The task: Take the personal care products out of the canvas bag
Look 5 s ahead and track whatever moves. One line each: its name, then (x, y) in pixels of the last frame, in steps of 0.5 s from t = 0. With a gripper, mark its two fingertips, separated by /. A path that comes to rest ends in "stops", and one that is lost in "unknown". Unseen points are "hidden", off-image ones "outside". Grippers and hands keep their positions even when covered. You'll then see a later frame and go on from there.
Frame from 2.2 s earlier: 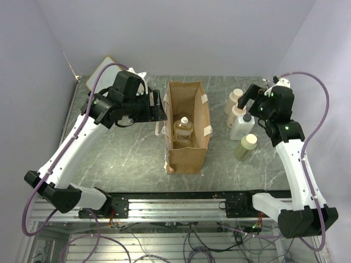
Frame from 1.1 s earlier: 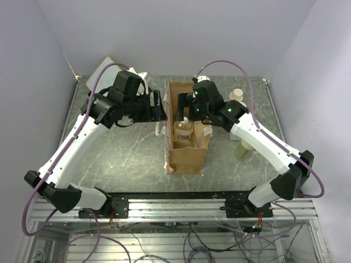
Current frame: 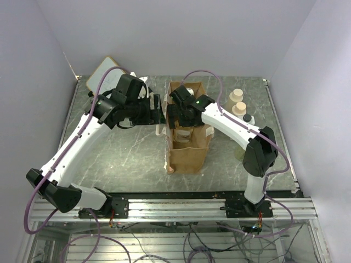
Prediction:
clear bottle of amber liquid: (184, 131) (184, 131) (184, 131) (184, 132) (184, 133) (184, 133) (183, 130) (196, 113) (220, 97) (228, 112) (223, 125)
robot's left gripper: (149, 123)/(165, 122) (148, 120)/(165, 119) (146, 124)/(163, 122) (144, 120)/(161, 118) (141, 114)/(158, 114) (136, 110)/(154, 111) (136, 110)/(153, 111) (137, 113)/(154, 113) (142, 116)/(158, 115) stops
robot's right gripper: (174, 127)/(194, 125) (174, 128)/(194, 125) (175, 128)/(193, 121) (178, 117)/(194, 108) (181, 129)/(187, 113) (183, 137)/(183, 123) (181, 135)/(182, 126) (178, 109)/(185, 103) (219, 80)/(227, 85) (231, 90)/(243, 92) (219, 115)/(229, 114)

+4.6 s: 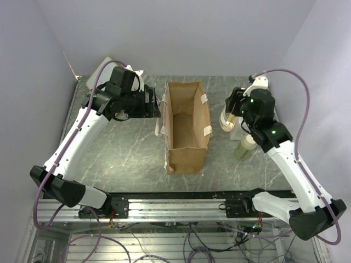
clear bottle of amber liquid: (229, 117) (222, 128) stops
brown canvas bag: (186, 128) (186, 128) (186, 128) (186, 128) (186, 128) (188, 129) (192, 132) (193, 136) (189, 140) (189, 133) (189, 133)
robot's left gripper: (145, 116)/(161, 115) (143, 117)/(159, 116) (139, 118)/(156, 116) (145, 119)/(161, 117) (155, 130)/(171, 129) (163, 143)/(179, 145) (158, 160)/(173, 161) (157, 162)/(171, 164) (151, 169)/(166, 171) (152, 125)/(172, 128) (117, 79)/(141, 77)
robot's right gripper: (228, 99)/(239, 100) (217, 115)/(228, 115) (216, 118)/(225, 117) (214, 114)/(234, 113) (207, 109)/(225, 98) (187, 154)/(188, 131) (188, 171)/(187, 149) (187, 169)/(188, 147) (185, 171)/(185, 149) (186, 112)/(207, 99) (222, 78)/(251, 80)

